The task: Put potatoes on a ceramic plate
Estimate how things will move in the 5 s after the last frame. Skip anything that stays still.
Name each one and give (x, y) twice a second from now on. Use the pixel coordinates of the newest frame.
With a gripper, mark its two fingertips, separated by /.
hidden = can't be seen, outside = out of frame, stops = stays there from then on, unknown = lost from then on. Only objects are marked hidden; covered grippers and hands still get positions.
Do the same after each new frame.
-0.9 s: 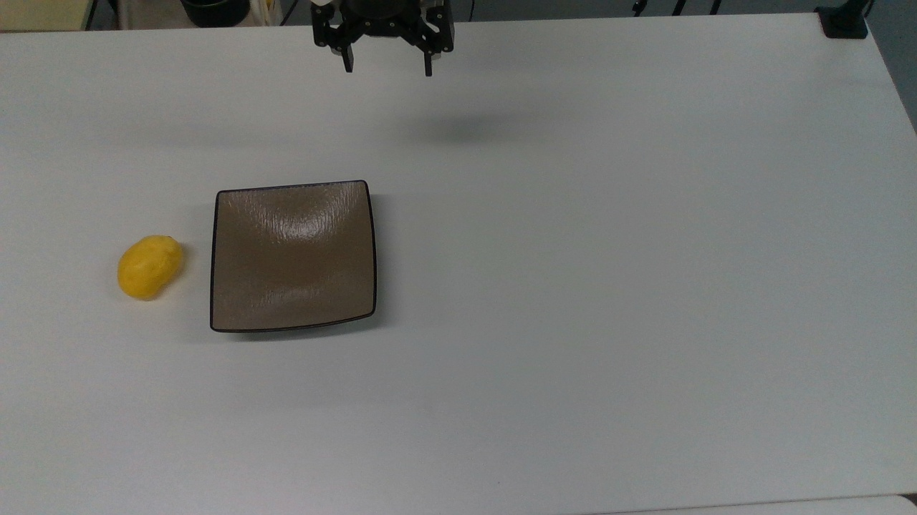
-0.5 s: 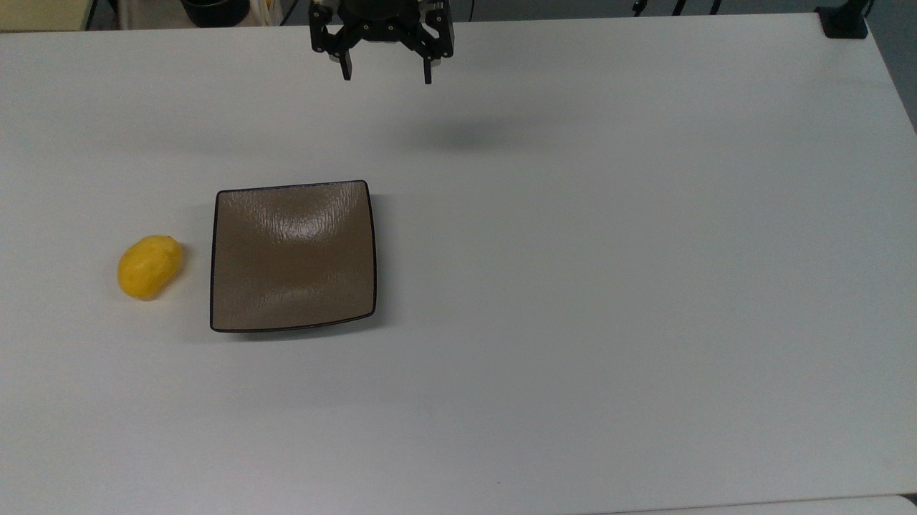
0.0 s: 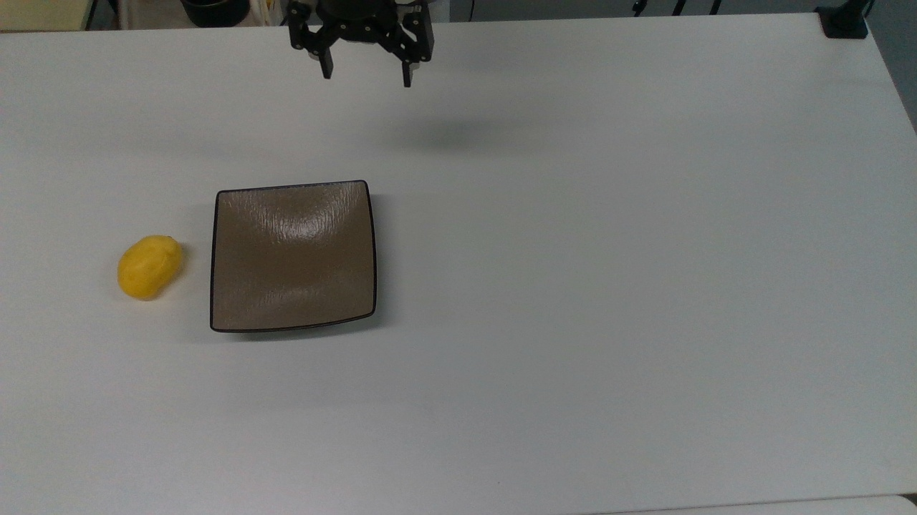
yellow potato: (150, 267) (150, 267) (150, 267) (150, 267) (150, 267) (149, 266) (147, 263) (140, 260) (111, 248) (152, 250) (233, 255)
gripper: (331, 74)/(404, 82) (260, 82)/(328, 102) (215, 114)/(272, 142) (145, 170)/(186, 206) (101, 222)/(133, 262) (105, 247)/(137, 286) (112, 262)/(134, 286) (111, 262)/(133, 287) (72, 250)/(93, 276) (91, 250)/(116, 274) (207, 272)/(237, 292)

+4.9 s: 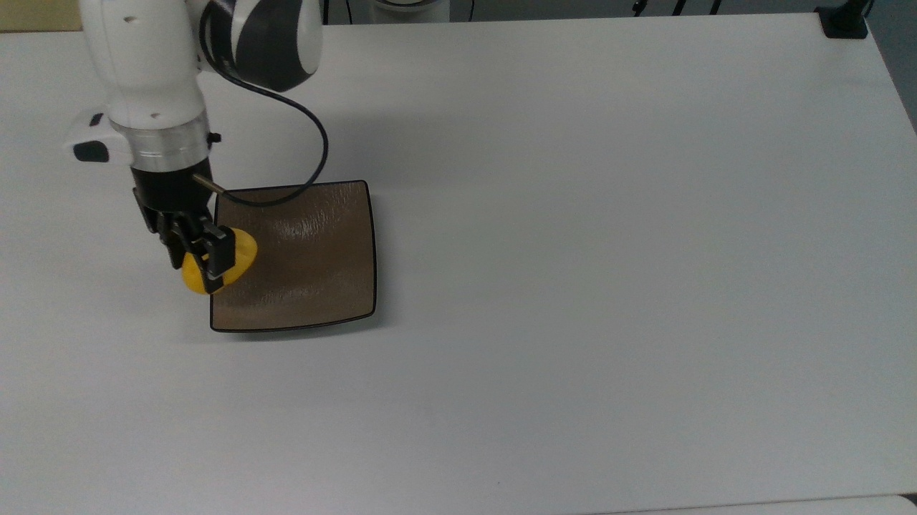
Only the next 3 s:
yellow potato: (219, 260) (271, 238) (318, 221) (301, 256) stops
gripper: (183, 268)/(212, 289) (217, 270)/(254, 294) (210, 244)/(259, 277) (236, 181)/(299, 204) (280, 114)/(348, 125) (312, 54)/(384, 60) (322, 56)/(392, 60)

